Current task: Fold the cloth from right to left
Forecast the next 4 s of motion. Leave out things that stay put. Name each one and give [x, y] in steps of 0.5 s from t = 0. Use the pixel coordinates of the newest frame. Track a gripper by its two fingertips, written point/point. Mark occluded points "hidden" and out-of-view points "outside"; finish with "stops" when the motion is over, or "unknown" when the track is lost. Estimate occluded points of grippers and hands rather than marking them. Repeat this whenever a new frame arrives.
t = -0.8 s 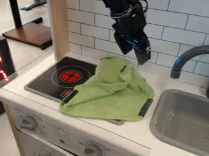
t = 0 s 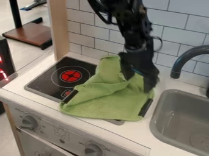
green cloth: [112, 92] [112, 92] [112, 92] [113, 92] [116, 91] [109, 94] [106, 93] stops
black robot gripper: [127, 80]/[147, 92] [134, 96]/[153, 110] [139, 104]/[151, 113] [145, 107]/[149, 110] [149, 93]/[153, 95] [112, 79]/[116, 81] [95, 86]/[98, 88] [85, 89]/[92, 91] [81, 89]/[94, 92]

